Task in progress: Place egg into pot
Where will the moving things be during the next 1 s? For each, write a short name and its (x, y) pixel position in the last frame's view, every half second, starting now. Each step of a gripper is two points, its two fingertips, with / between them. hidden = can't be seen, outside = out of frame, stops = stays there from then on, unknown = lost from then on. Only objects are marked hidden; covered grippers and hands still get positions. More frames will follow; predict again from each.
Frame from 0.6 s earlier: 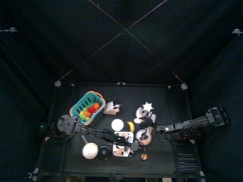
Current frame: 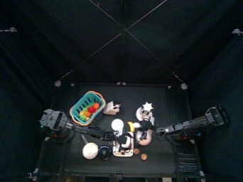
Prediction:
white egg: (136, 125) (130, 132) (125, 135)
left gripper: (128, 136)/(126, 147) (120, 129)/(120, 140) (114, 125)/(114, 136)
right gripper: (136, 128)/(138, 122) (130, 134)/(131, 129) (127, 138)/(127, 132)

